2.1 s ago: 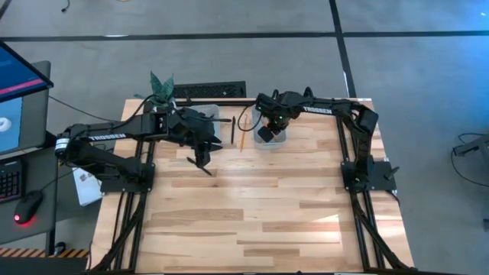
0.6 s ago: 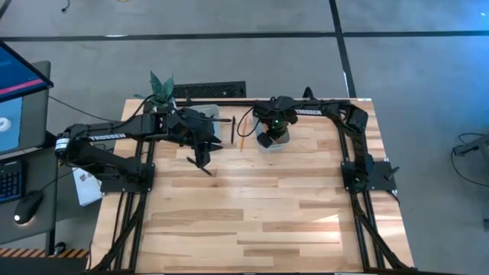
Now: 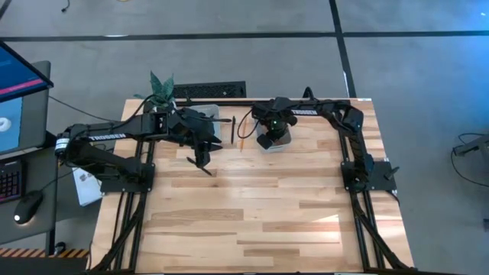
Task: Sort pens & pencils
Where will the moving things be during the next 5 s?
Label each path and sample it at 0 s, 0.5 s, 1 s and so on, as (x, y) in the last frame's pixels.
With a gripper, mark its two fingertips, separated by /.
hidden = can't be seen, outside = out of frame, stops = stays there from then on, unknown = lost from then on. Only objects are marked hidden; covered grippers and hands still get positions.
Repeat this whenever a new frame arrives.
robot's left gripper: (221, 142)/(222, 147) (221, 142)/(222, 147) (219, 143)/(220, 148) (218, 142)/(220, 146) (203, 129)/(206, 133) (198, 121)/(202, 123) (202, 128)/(206, 128) (200, 146)/(208, 145) (190, 163)/(199, 159) (195, 171)/(204, 166) (195, 168)/(203, 162)
robot's right gripper: (275, 141)/(277, 139) (269, 136)/(275, 131) (269, 121)/(275, 115) (277, 94)/(285, 87) (284, 97)/(291, 90) (294, 101)/(298, 96) (309, 100)/(313, 95) stops

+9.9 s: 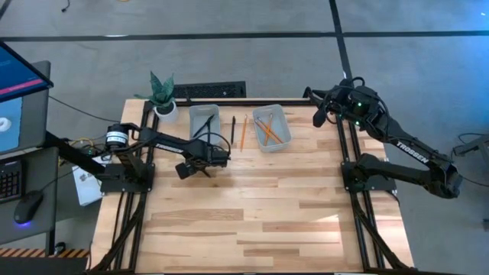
black pen: (199, 167) (201, 166) (198, 170) (196, 174) (195, 175) (204, 152) (202, 127) (204, 120) (205, 123) (204, 126) (203, 128)
robot's left gripper: (195, 169)/(202, 165) (197, 167)/(199, 167) (196, 169)/(197, 168) (195, 175)/(196, 175) (194, 175)/(196, 174) (205, 149)/(206, 148) (205, 123)/(206, 124) (202, 120)/(203, 120) (206, 125)/(207, 125) stops

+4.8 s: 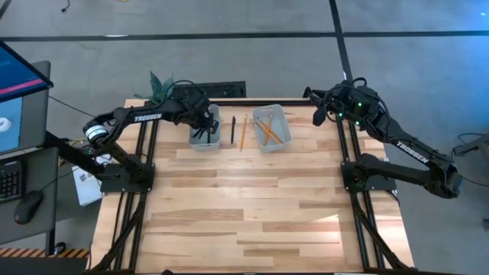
black pen: (204, 126) (201, 130) (201, 130) (201, 130) (201, 130) (201, 130) (201, 130) (201, 130) (201, 130) (200, 130) (195, 130)
robot's left gripper: (206, 125)/(207, 126) (206, 124)/(209, 125) (234, 111)/(236, 111) (235, 108)/(237, 108) (236, 106)/(241, 107) (233, 109)/(239, 110) (241, 116)/(247, 117) (231, 114)/(238, 116) (230, 120)/(237, 122) (226, 124)/(233, 126) (218, 127)/(225, 129)

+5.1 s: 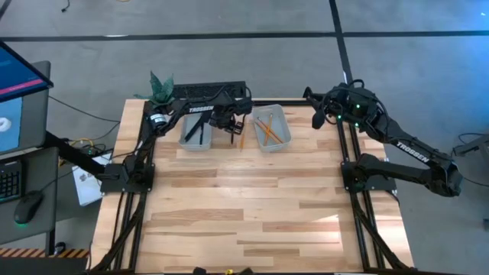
robot's left gripper: (216, 127)/(223, 129) (211, 125)/(218, 128) (230, 118)/(237, 121) (231, 119)/(238, 121) (229, 120)/(236, 122) (230, 124)/(236, 125) (229, 129)/(236, 131) (232, 129)/(239, 131) (232, 127)/(239, 129) (219, 126)/(225, 128) (221, 128)/(228, 130)

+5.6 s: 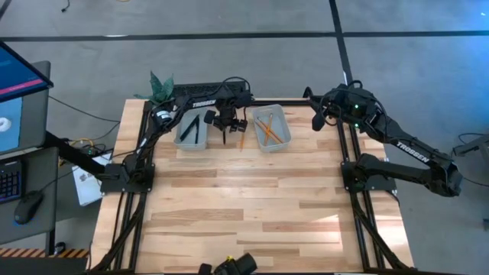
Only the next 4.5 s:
black pen: (224, 131) (224, 131) (225, 131) (225, 131) (225, 131) (225, 130) (227, 130) (228, 131) (233, 127) (227, 116)
robot's left gripper: (222, 131)/(229, 133) (223, 129)/(230, 131) (223, 130)/(230, 132) (223, 130)/(230, 132) (223, 128)/(230, 131) (224, 127)/(230, 129) (226, 129)/(228, 130) (231, 130)/(231, 130) (234, 124)/(235, 125) (233, 114)/(234, 114)

